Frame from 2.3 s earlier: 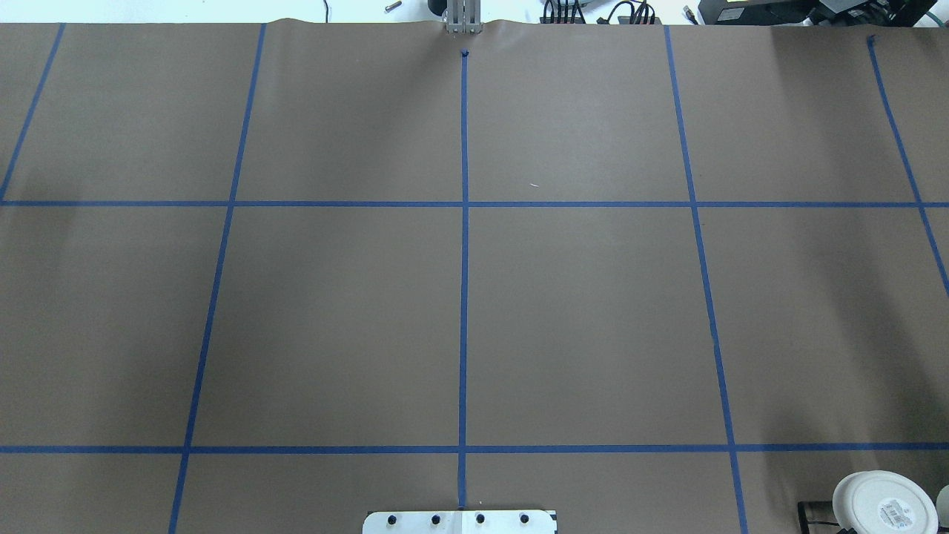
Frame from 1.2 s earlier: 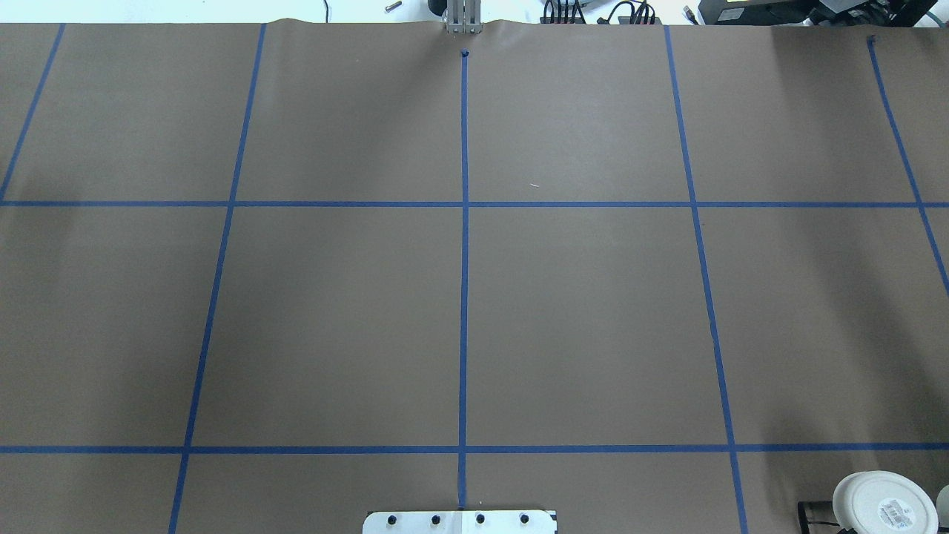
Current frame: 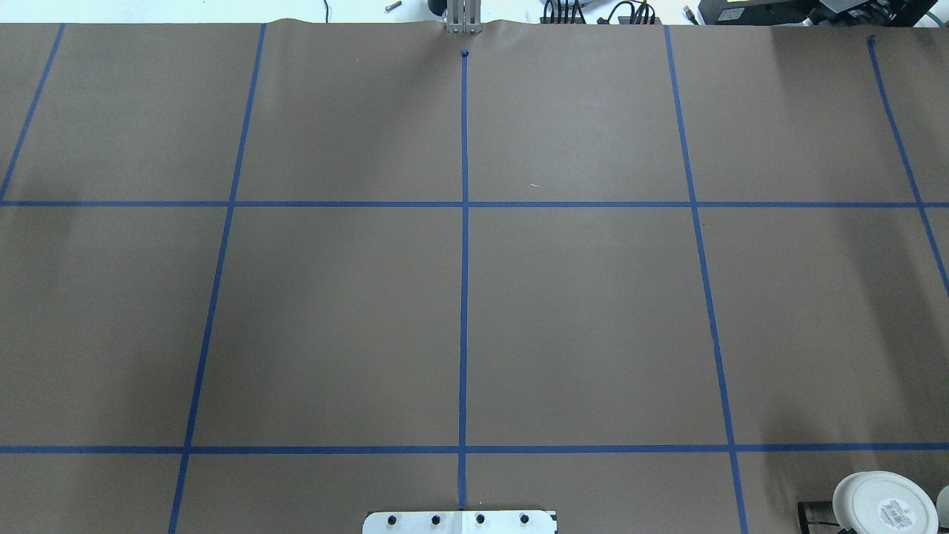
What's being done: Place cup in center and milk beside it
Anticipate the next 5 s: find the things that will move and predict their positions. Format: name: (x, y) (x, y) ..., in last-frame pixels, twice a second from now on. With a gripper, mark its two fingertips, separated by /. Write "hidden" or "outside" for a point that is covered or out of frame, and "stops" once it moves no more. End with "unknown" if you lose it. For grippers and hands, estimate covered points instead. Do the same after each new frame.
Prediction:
white mug: hidden hidden hidden hidden hidden hidden (885, 156) (684, 175) (474, 232) (440, 267) (454, 264)
robot's right gripper: outside outside outside outside outside outside outside (729, 160)/(732, 160) (509, 218)/(512, 218) (470, 252)/(473, 251) (488, 251)/(490, 250)

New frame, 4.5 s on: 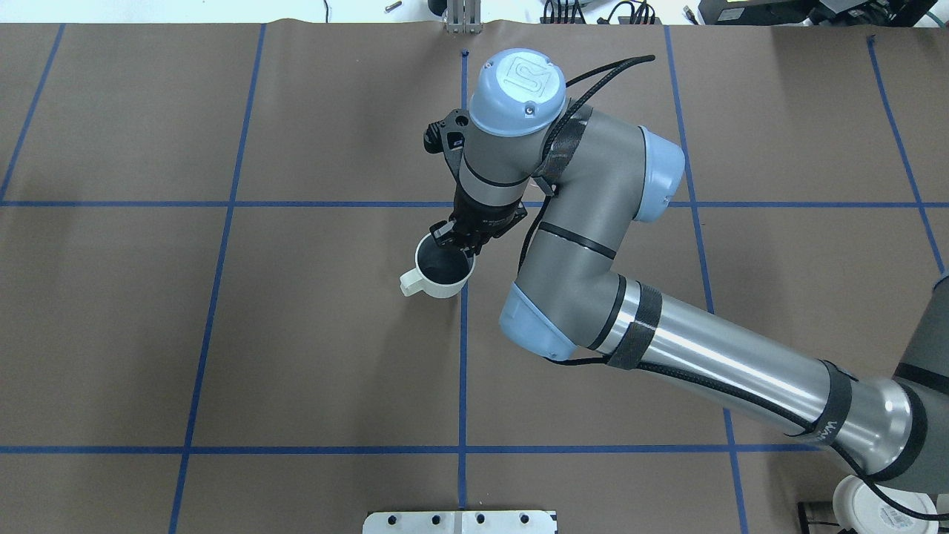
white mug: (439, 267) (453, 264) (467, 262) stops
robot's right gripper: (470, 252)/(473, 251) (486, 251)/(488, 250) (492, 250)/(500, 246) (492, 237)/(535, 218) (501, 236)/(553, 214) (502, 236)/(554, 214) (501, 236)/(553, 214) (503, 237)/(555, 215) (511, 233)/(563, 212) (620, 188)/(673, 175) (799, 156)/(854, 141)

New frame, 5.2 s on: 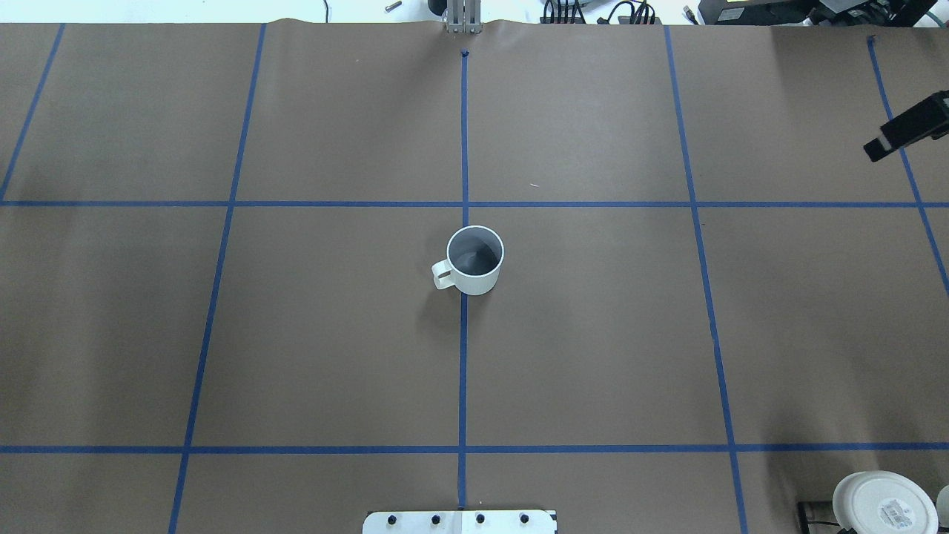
blue and white milk carton: hidden hidden (34, 159) (249, 203) (387, 209) (403, 202) stops
robot's left gripper: outside outside outside (210, 187)/(243, 186) (367, 205)/(398, 204) (386, 198)/(415, 196) (359, 178)/(417, 176) (119, 144)/(193, 155) outside outside outside
robot's right gripper: (870, 155)/(926, 135) outside outside outside outside outside outside outside outside outside outside

